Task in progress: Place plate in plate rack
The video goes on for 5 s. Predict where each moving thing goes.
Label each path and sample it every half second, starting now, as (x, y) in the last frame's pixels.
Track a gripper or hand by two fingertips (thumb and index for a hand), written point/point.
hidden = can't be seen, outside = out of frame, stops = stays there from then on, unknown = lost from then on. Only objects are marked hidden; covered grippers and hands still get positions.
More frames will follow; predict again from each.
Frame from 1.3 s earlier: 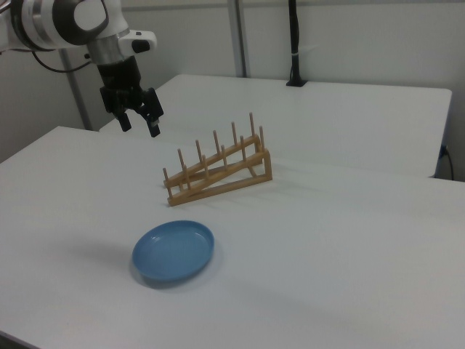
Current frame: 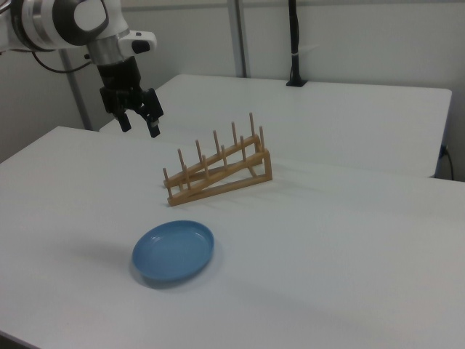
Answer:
blue plate: (173, 251) (173, 251) (173, 251) (173, 251) (173, 251) (173, 251) (174, 239) (175, 206) (177, 173) (190, 145) (211, 119)
black robot gripper: (126, 130)/(155, 136) (140, 139)/(173, 143) (155, 155)/(192, 157) (181, 206)/(220, 206) (192, 227)/(220, 227) (202, 245)/(217, 245) (207, 242)/(214, 242) (206, 204)/(212, 204) (205, 167)/(210, 165) (211, 138)/(216, 136) (222, 115)/(227, 112)

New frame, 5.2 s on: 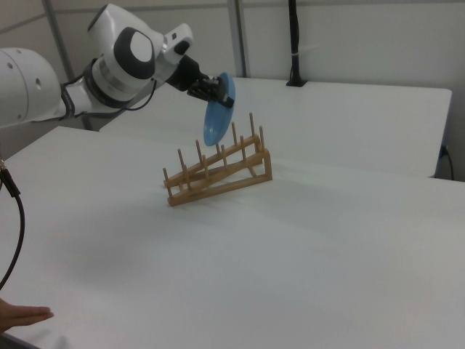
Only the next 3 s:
blue plate: (219, 109) (216, 118) (212, 127) (210, 134) (211, 138) stops
black robot gripper: (227, 105)/(232, 103) (223, 112)/(227, 109) (219, 119)/(223, 116) (214, 122)/(222, 119) (204, 123)/(221, 117) (178, 124)/(201, 124) (134, 133)/(160, 139)
human hand: (3, 332)/(54, 315) outside outside outside outside outside (26, 329)/(65, 322)

